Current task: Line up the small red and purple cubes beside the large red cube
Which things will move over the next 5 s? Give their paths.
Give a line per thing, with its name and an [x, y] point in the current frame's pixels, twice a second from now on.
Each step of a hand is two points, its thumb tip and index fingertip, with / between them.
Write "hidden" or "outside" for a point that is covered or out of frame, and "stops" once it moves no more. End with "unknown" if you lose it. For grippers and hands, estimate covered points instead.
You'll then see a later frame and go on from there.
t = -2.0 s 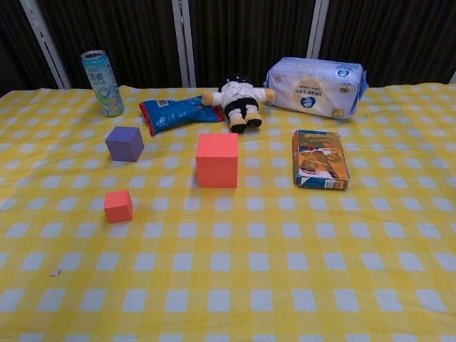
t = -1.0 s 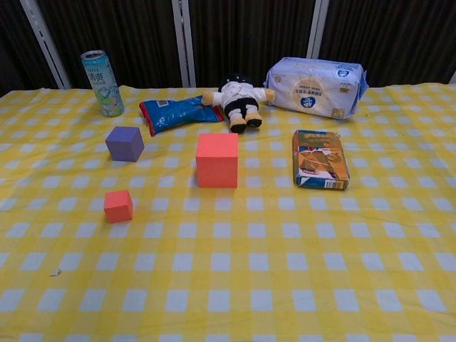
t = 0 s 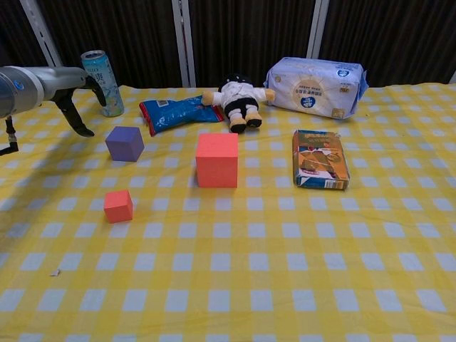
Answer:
purple cube: [125, 144] [125, 144] [128, 146] [149, 151] [165, 160] [176, 159] [181, 162] stops
robot hand: [93, 135]/[104, 105] [115, 150]/[128, 123] [122, 152]/[131, 131] [143, 157]/[151, 135] [160, 166]/[167, 143] [171, 166]/[177, 142] [178, 169]/[183, 145] [178, 173]/[183, 146] [156, 176]/[166, 145] [96, 180]/[113, 146] [88, 204]/[105, 171]

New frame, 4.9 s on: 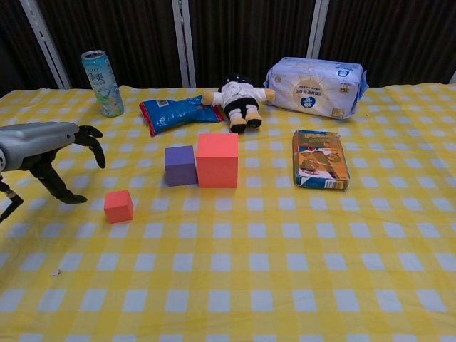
small red cube: [118, 206] [118, 206] [118, 211] [111, 193] [120, 174] [141, 170] [152, 169] [159, 170] [163, 172] stops
robot hand: [85, 200]/[103, 167] [98, 219]/[114, 187] [110, 224]/[119, 197] [104, 205]/[112, 179] [114, 185]/[121, 161] [135, 179]/[141, 157] [147, 178]/[152, 156] [153, 179]/[159, 157] [157, 180]/[163, 158] [159, 186]/[167, 158] [147, 181]/[159, 158]

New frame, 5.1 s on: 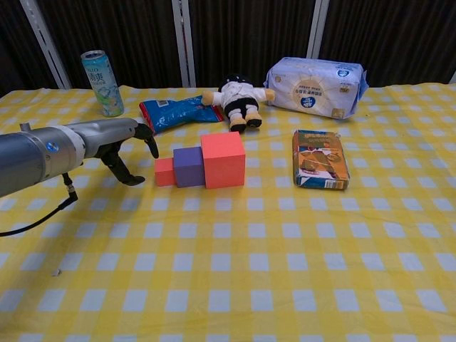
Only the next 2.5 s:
robot hand: [144, 180]/[157, 157] [115, 190]/[133, 173] [135, 187]/[150, 170] [144, 191]/[157, 173] [142, 193]/[157, 175] [95, 186]/[115, 123]

